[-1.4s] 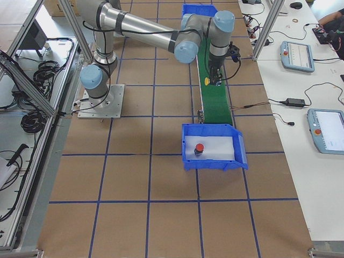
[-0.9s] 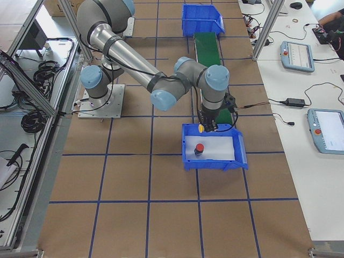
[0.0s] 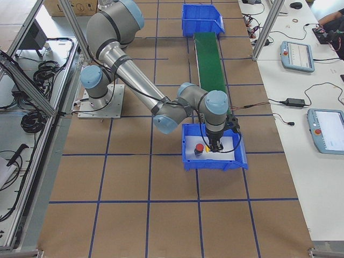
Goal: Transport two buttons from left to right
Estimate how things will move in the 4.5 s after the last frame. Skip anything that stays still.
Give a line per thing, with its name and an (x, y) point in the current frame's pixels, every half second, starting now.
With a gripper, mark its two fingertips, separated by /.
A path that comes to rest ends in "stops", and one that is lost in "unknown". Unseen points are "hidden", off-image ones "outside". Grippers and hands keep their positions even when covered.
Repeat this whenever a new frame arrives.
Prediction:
yellow-capped push button: (214, 148) (217, 146) (219, 144) (216, 142) (210, 140) stops
robot's right gripper: (212, 145)/(215, 151) (217, 138)/(220, 145) (218, 139)/(222, 146) (218, 135)/(225, 148) (220, 126)/(228, 141) (215, 98)/(222, 112) (205, 67)/(209, 81) (196, 47)/(198, 59) (189, 34)/(189, 44) (187, 32)/(187, 42)

